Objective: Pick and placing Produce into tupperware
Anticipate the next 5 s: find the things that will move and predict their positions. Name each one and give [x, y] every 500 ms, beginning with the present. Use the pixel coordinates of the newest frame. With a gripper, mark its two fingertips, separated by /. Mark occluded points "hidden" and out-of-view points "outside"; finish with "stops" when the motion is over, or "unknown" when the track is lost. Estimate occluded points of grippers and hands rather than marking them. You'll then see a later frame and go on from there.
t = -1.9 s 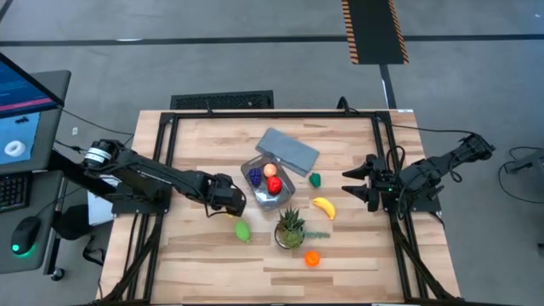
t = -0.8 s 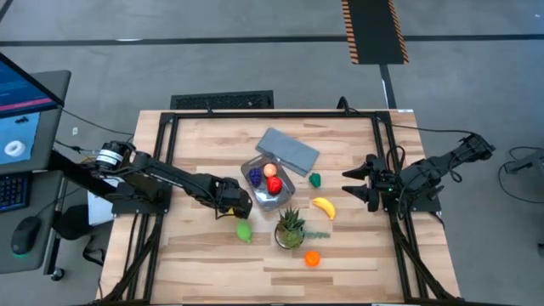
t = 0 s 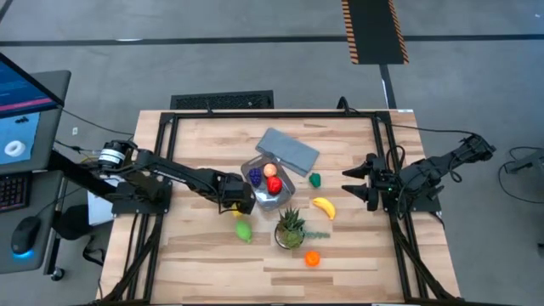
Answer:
yellow lemon: [236, 210] [235, 211] [235, 211] [233, 210] [232, 209] [232, 208] hidden hidden hidden hidden [264, 176]
robot's left gripper: [231, 202]/[247, 208] [233, 206]/[248, 212] [232, 207]/[245, 213] [229, 209]/[241, 217] [230, 209]/[239, 215] [231, 208]/[240, 214] [235, 199]/[243, 206] [237, 182]/[245, 189] [244, 172]/[251, 179] [254, 174]/[260, 182] [260, 178]/[266, 186]

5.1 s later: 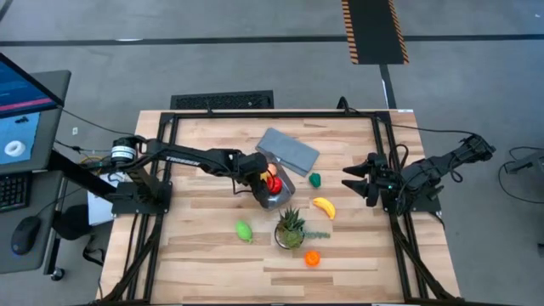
yellow lemon: [264, 176] [263, 179] [263, 184] [263, 185] [267, 191] [266, 193] [261, 191] stops
robot's left gripper: [260, 178]/[266, 186] [261, 179]/[266, 188] [262, 180]/[266, 190] [262, 183]/[266, 192] [263, 182]/[267, 193] [259, 188]/[263, 199] [250, 181]/[252, 193] [237, 198]/[237, 212] [240, 208]/[235, 223] [242, 221]/[236, 234] [244, 218]/[238, 233]

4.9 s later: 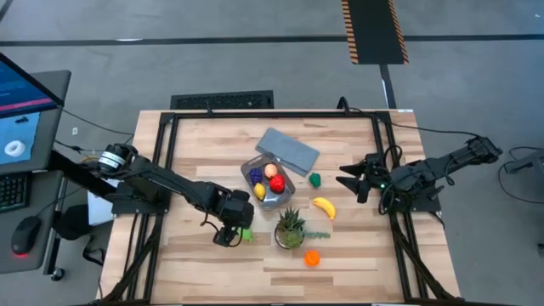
light green lime: [243, 231] [243, 231] [244, 231] [245, 230] [245, 230] [243, 228] hidden hidden hidden [241, 187] [248, 178]
robot's left gripper: [244, 220]/[238, 234] [247, 217]/[240, 232] [251, 221]/[244, 236] [249, 224]/[244, 237] [248, 223]/[243, 236] [242, 220]/[241, 231] [238, 214]/[239, 225] [237, 205]/[239, 217] [238, 186]/[241, 199] [239, 178]/[243, 190] [250, 171]/[253, 183]

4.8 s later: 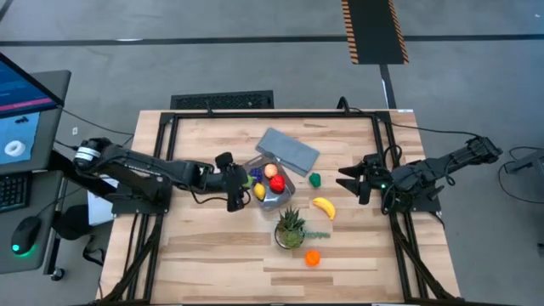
light green lime: [245, 181] [252, 173] [258, 167] stops
robot's left gripper: [245, 175]/[248, 187] [256, 166]/[259, 177] [261, 164]/[263, 175] [265, 163]/[267, 173] [262, 157]/[265, 167] [263, 159]/[266, 170] [266, 157]/[269, 169] [274, 152]/[276, 164] [263, 151]/[262, 164] [226, 150]/[227, 165] [207, 156]/[208, 169]
robot's right gripper: [336, 180]/[339, 170] [336, 180]/[339, 170] [336, 178]/[339, 168] [336, 178]/[339, 169] [336, 177]/[339, 167] [336, 177]/[339, 168] [336, 177]/[339, 168] [333, 181]/[337, 172] [330, 184]/[336, 174] [333, 182]/[341, 173] [325, 184]/[335, 177]

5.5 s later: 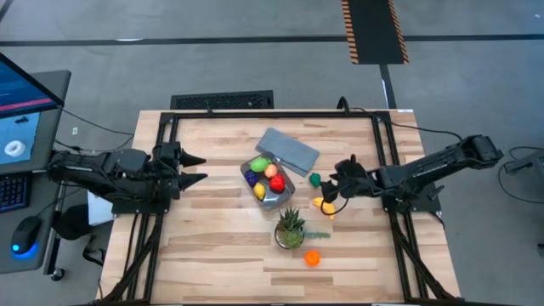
robot's right gripper: [319, 183]/[330, 175] [314, 182]/[325, 177] [315, 177]/[326, 173] [314, 174]/[325, 170] [308, 177]/[320, 170] [309, 183]/[321, 176] [309, 182]/[322, 175] [309, 184]/[320, 177] [310, 182]/[319, 177] [306, 175]/[315, 169] [297, 166]/[306, 160]

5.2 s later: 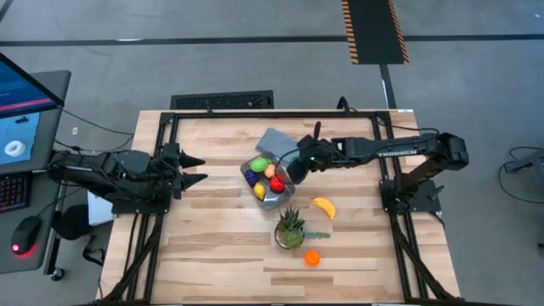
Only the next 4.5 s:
robot's right gripper: [290, 167]/[299, 160] [272, 177]/[279, 169] [267, 192]/[273, 184] stops

